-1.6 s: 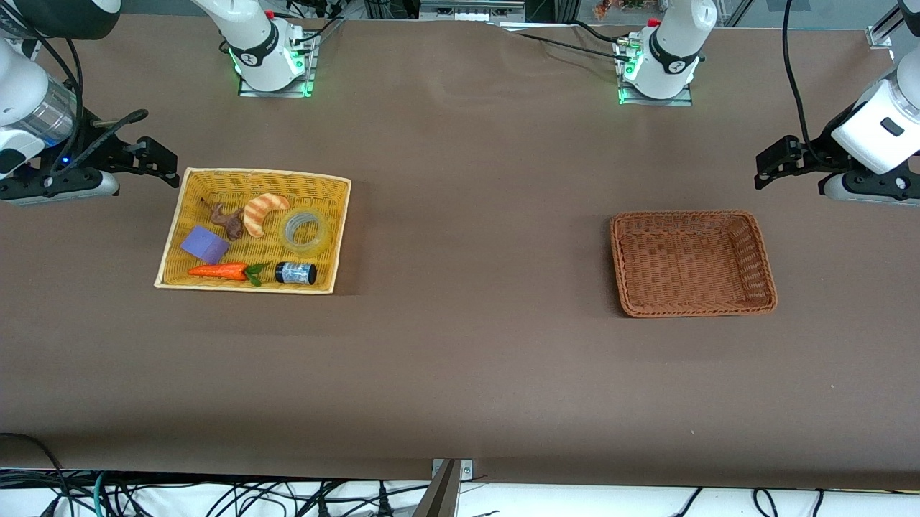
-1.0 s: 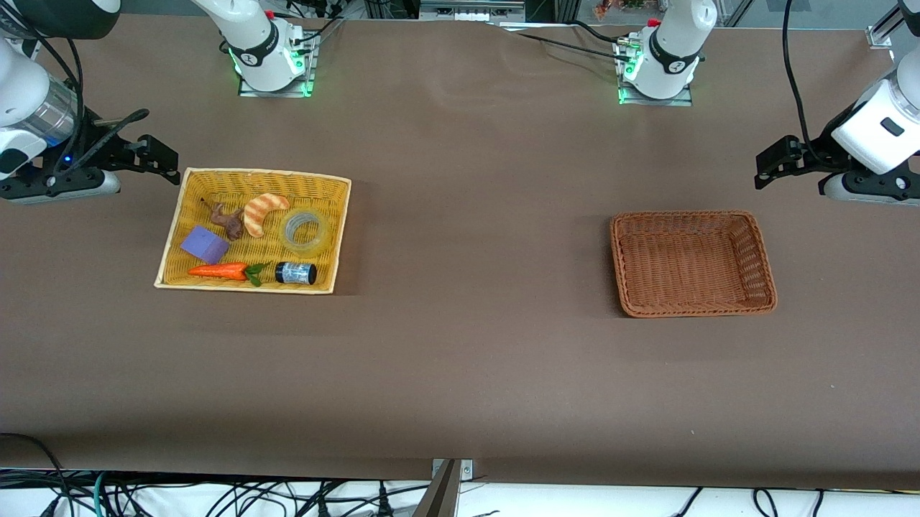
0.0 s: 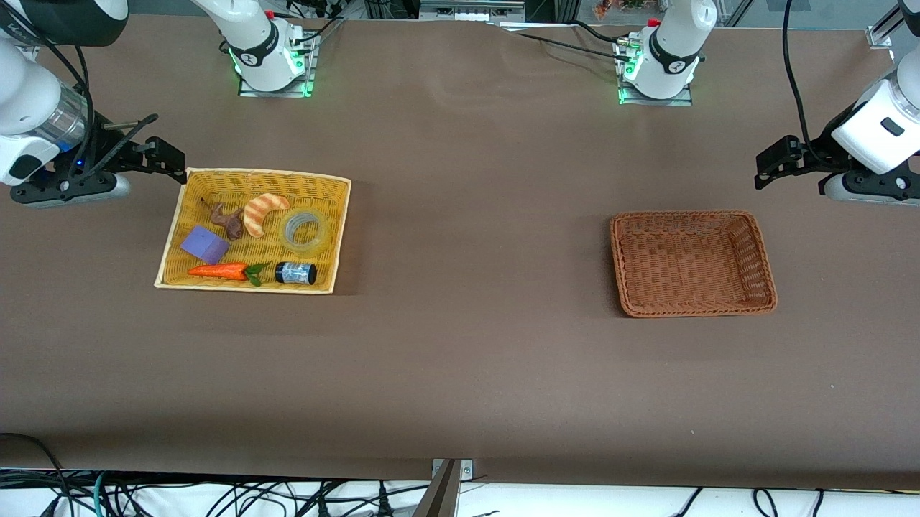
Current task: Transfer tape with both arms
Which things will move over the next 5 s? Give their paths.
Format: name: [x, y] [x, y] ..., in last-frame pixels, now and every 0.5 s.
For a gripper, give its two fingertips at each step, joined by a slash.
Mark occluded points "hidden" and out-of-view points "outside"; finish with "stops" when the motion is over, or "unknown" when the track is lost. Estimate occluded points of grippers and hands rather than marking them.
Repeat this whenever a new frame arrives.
yellow tape roll: [303, 230] [303, 230] [303, 230] [303, 230] [303, 230] [303, 230] [303, 230] [303, 230] [303, 230] [304, 230] [336, 229]
robot's right gripper: [130, 188]/[183, 180] [130, 188]/[183, 180] [131, 187]/[184, 179] [132, 187]/[185, 179] [134, 186]/[186, 178] [144, 186]/[195, 178] [198, 203]/[245, 198] [245, 218]/[283, 214] [261, 233]/[296, 229] [274, 236]/[289, 235] [284, 226]/[293, 226]

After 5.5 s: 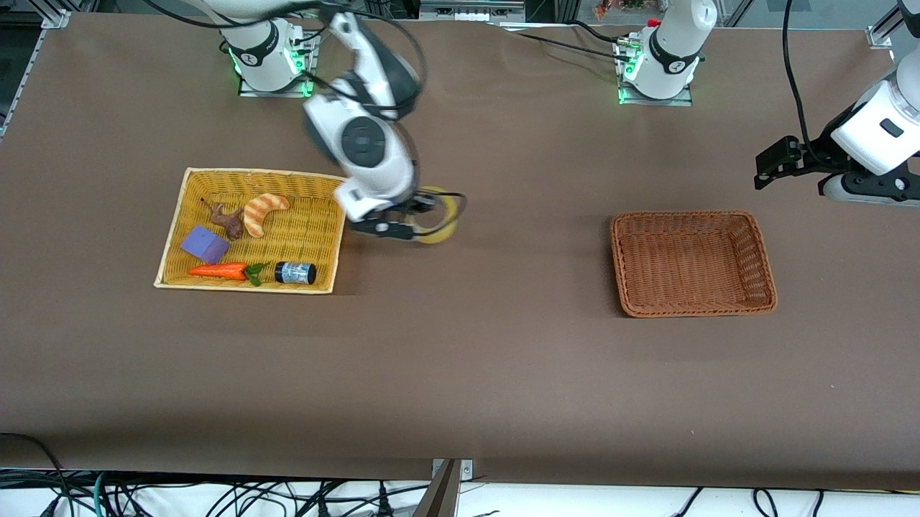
yellow tape roll: [433, 215] [490, 224] [499, 230] [497, 233] [497, 233] [497, 233] [498, 234] [510, 238] [565, 248] [620, 259] [666, 267]
robot's left gripper: [759, 183]/[817, 189] [757, 185]/[815, 191] [756, 185]/[814, 191] [736, 181]/[792, 189] [599, 217]/[643, 227] [515, 233]/[553, 242] [494, 228]/[526, 238] [513, 242]/[521, 244] [573, 244]/[582, 245] [678, 263]/[688, 265] [675, 270]/[689, 274]
robot's right gripper: [402, 208]/[411, 209] [479, 211]/[487, 213] [474, 218]/[489, 224] [413, 219]/[453, 232] [208, 190]/[261, 189] [117, 194]/[168, 183] stops

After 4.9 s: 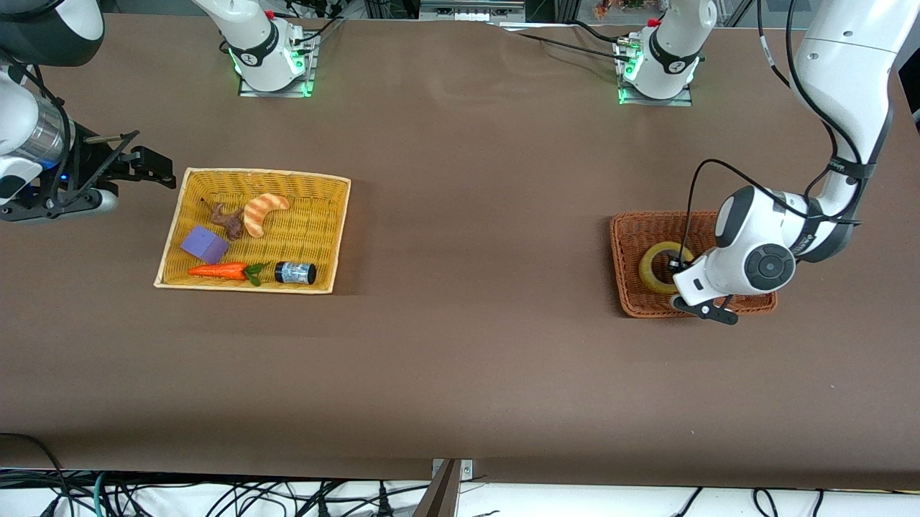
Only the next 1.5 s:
robot's left gripper: [678, 271]/[689, 274] [672, 262]/[711, 273] [728, 223]/[784, 233] [767, 201]/[825, 206]

